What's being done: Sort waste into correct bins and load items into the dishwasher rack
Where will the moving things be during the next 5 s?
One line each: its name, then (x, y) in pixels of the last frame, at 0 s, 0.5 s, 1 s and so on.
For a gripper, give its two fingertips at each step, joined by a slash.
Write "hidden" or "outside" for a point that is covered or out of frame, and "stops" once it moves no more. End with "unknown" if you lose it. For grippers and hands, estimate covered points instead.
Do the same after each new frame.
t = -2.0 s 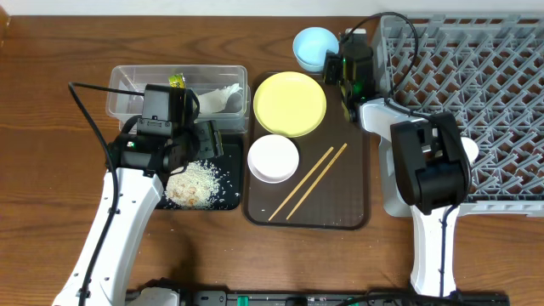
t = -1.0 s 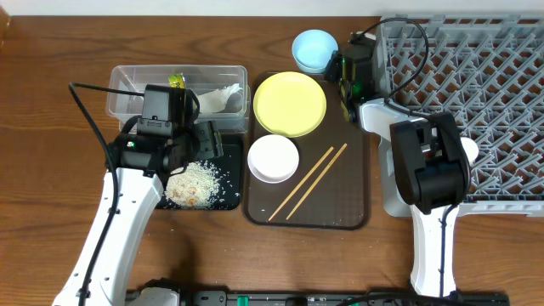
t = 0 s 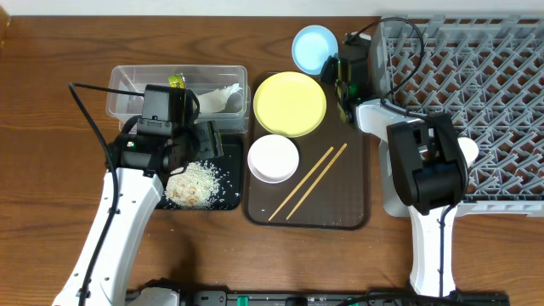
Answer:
light blue bowl: (314, 49) (317, 49) (328, 65) (341, 128) (337, 160) (337, 167) (336, 164) (332, 157) (371, 71) (418, 16) (437, 28)
robot's right gripper: (336, 56)/(336, 56) (340, 48)/(340, 48) (357, 51)/(357, 51) (365, 123)/(365, 123) (359, 156)/(360, 156) (353, 161)/(367, 159) (346, 166)/(365, 162) (353, 156)/(353, 156) (398, 63)/(398, 63) (466, 5)/(466, 5) (461, 29)/(461, 29)

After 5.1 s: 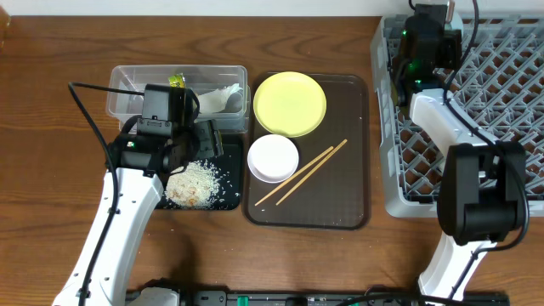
light blue bowl: (441, 30) (432, 36) hidden hidden (404, 60) (404, 60) hidden (404, 60) (404, 60) (403, 61) (402, 65)
pale pink bowl: (273, 158) (273, 158) (273, 158) (273, 158) (274, 158) (296, 132) (372, 37) hidden (481, 25) (459, 45) hidden
robot's left gripper: (190, 144)/(218, 137) (190, 144)/(218, 137) (190, 144)/(218, 137) (179, 153)/(208, 145) (151, 163)/(179, 148) stops
robot's right gripper: (458, 33)/(458, 33) (444, 41)/(444, 41) (414, 82)/(425, 81) (359, 95)/(379, 91) (290, 153)/(303, 149) (305, 137)/(305, 137) (465, 8)/(465, 8) (526, 5)/(526, 5) (499, 24)/(499, 24) (477, 46)/(479, 45) (441, 72)/(464, 73)

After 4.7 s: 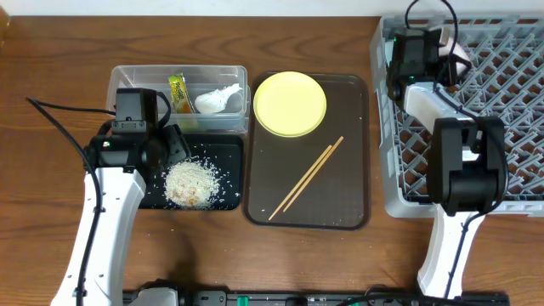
wooden chopstick: (313, 174) (313, 174) (313, 174) (313, 174) (313, 174) (319, 177) (334, 172) (380, 140) (397, 134) hidden hidden
robot's right gripper: (457, 67)/(470, 66) (437, 66)/(464, 67) (339, 99)/(361, 98) (311, 175)/(331, 178) (309, 178)/(329, 181) (317, 181)/(328, 183) (335, 175)/(335, 175) (380, 138)/(380, 138) (401, 136)/(402, 136) (384, 104)/(403, 102) (305, 149)/(325, 147)

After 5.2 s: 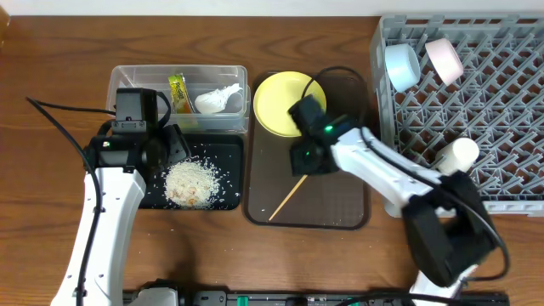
wooden chopstick: (300, 183) (309, 179) (359, 153) (409, 128) (400, 129) hidden hidden hidden hidden hidden hidden
yellow plate: (290, 104) (287, 105) (288, 106) (288, 107) (288, 107) (288, 107) (291, 109) (321, 111) (420, 74) (451, 109) (440, 116)
robot's right gripper: (296, 168)/(315, 167) (309, 171)/(309, 171) (359, 134)/(359, 134) (408, 118)/(408, 118) (383, 96)/(400, 94) (321, 107)/(340, 104) (321, 118)/(330, 118) (346, 109)/(346, 109) (475, 72)/(475, 72) (503, 98)/(503, 98) (460, 104)/(494, 103)

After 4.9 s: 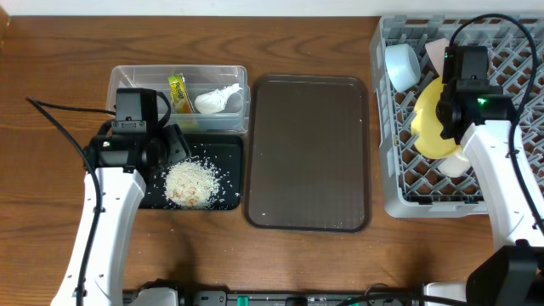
robot's left gripper: (151, 161)/(179, 146) (161, 152)/(199, 141) (165, 182)/(205, 177) (148, 192)/(194, 189) (147, 193)/(194, 190) (147, 193)/(194, 190) (147, 194)/(194, 190) (147, 194)/(194, 190) (147, 194)/(194, 190) (132, 192)/(181, 188) (135, 174)/(180, 169)
robot's right gripper: (474, 104)/(491, 103) (432, 88)/(473, 90) (407, 133)/(451, 135) (406, 191)/(454, 191) (402, 214)/(449, 215) (413, 183)/(466, 179) (399, 176)/(448, 170) stops

